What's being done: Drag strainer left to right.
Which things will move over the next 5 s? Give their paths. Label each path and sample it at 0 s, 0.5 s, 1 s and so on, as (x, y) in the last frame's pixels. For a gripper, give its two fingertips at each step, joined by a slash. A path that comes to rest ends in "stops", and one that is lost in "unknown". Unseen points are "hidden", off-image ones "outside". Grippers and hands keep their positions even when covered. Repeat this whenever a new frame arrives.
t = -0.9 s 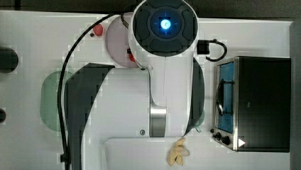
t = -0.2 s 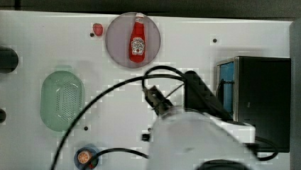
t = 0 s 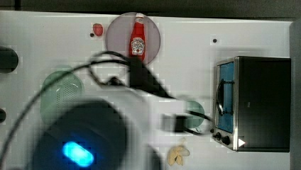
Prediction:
green oval strainer: (63, 100) (63, 100) (63, 100) (63, 100) (71, 99) (75, 99) (80, 99) (88, 98) (106, 99) (125, 100) (139, 99)
gripper: (149, 120)/(125, 92) (77, 121)/(62, 99) (38, 125)/(30, 101) (61, 120)/(58, 100) (87, 111)/(88, 93) (83, 106)/(84, 87) (88, 112)/(90, 93) (101, 110)/(103, 92) (117, 116)/(119, 97) (135, 112)/(138, 93) (149, 111)/(149, 93)

